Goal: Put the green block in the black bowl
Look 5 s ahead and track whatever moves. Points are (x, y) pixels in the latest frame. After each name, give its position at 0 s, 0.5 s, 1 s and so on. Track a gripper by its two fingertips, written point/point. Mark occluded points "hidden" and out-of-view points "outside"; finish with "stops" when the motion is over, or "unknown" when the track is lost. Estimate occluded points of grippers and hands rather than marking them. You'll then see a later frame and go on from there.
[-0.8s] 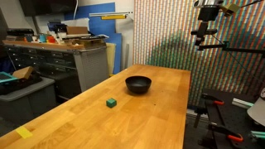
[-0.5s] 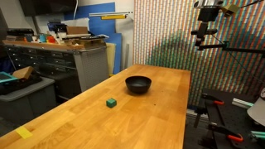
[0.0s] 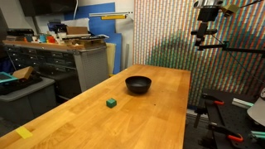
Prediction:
green block: (111, 103) (111, 103) (111, 103) (111, 103) (111, 103) (111, 103) (111, 103) (111, 103) (112, 103) (114, 100) (121, 87)
gripper: (198, 44)/(197, 46) (194, 45)/(193, 48) (186, 54)/(182, 59) (174, 66)/(167, 73) (157, 76)/(147, 82) (140, 85)/(129, 92) (128, 93)/(116, 101) (120, 96)/(108, 104) (116, 101)/(108, 106) (115, 100)/(109, 104) (122, 88)/(117, 91)

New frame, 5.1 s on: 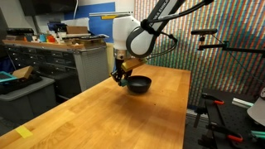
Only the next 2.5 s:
green block: (123, 83) (135, 75) (141, 81) (142, 85) stops
gripper: (125, 83)/(120, 86) (136, 74)/(131, 77) (143, 81)/(138, 83) (142, 83)/(136, 86) (140, 71)/(130, 75) (144, 61)/(136, 65)

